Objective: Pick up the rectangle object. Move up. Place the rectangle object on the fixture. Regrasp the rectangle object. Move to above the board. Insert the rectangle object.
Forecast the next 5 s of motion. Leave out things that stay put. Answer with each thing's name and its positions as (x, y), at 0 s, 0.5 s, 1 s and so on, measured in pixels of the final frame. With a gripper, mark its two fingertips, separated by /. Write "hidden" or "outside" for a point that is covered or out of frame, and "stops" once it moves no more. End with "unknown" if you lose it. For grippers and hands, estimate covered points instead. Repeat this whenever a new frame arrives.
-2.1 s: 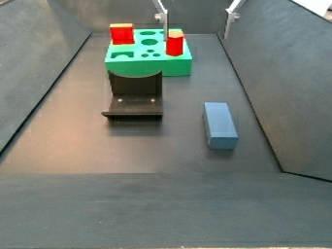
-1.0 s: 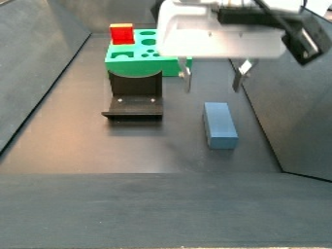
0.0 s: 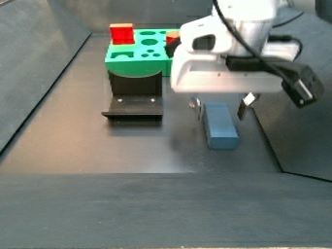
blue rectangular block: (220, 125) (222, 125) (224, 125) (226, 124) (230, 106) (233, 89) (241, 65) (243, 40) (218, 25) (197, 23) (175, 22)
gripper: (199, 119)/(237, 119) (209, 123)/(226, 123) (210, 121)/(227, 121) (211, 120)/(228, 120) (213, 103)/(231, 103) (215, 87)/(234, 87) (221, 63)/(242, 63) (222, 38)/(245, 40) (200, 22)/(223, 23) (180, 14)/(203, 15) (163, 13)/(185, 14)

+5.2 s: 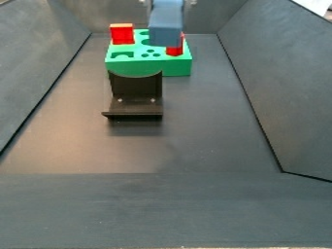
blue rectangular block: (167, 21) (151, 23) (137, 25) (136, 48) (135, 79) (134, 87) stops
gripper: (156, 20)/(177, 21) (139, 23)/(159, 25) (126, 22)/(146, 22) (126, 46)/(144, 45) (126, 77)/(143, 77) (125, 80)/(142, 80) (113, 73)/(150, 73) (107, 45)/(149, 45) (105, 14)/(149, 13) (109, 8)/(151, 5) (108, 10)/(152, 6)

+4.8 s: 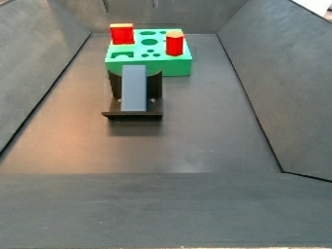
blue rectangular block: (134, 88) (134, 88) (134, 88) (134, 88) (134, 88) (134, 88) (134, 88) (134, 88) (133, 86) (128, 76) (114, 48)
gripper: (108, 9)/(151, 5) (108, 11)/(152, 6) (108, 10)/(153, 7) (108, 8)/(155, 6) (107, 6)/(154, 4) (113, 34)/(157, 30) (117, 64)/(157, 60) (118, 79)/(156, 77) (117, 79)/(155, 77) (117, 64)/(136, 62) (102, 32)/(122, 29)

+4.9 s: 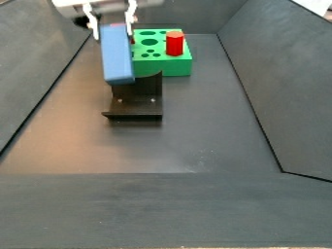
blue rectangular block: (117, 55) (102, 20) (106, 10) hidden hidden hidden hidden hidden hidden hidden (140, 1)
gripper: (105, 38)/(125, 35) (88, 1)/outside outside outside outside outside outside outside outside outside outside

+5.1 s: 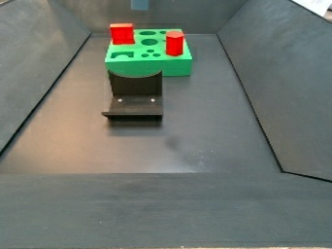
blue rectangular block: (140, 1) (132, 4) (125, 7) (123, 9) (121, 11) (119, 13) (123, 14) (126, 14) stops
gripper: outside outside outside (113, 6)/(126, 8) (110, 8)/(123, 10) (112, 4)/(125, 6) (116, 5)/(128, 7) (120, 5)/(132, 6) (120, 7)/(132, 9) stops

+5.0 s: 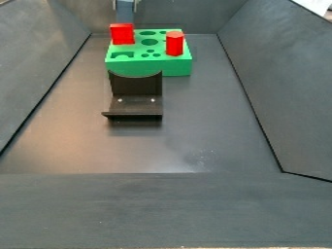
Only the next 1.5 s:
blue rectangular block: (125, 17) (128, 20) (129, 22) (129, 22)
gripper: (118, 8)/(130, 9) (121, 14)/(133, 15) stops

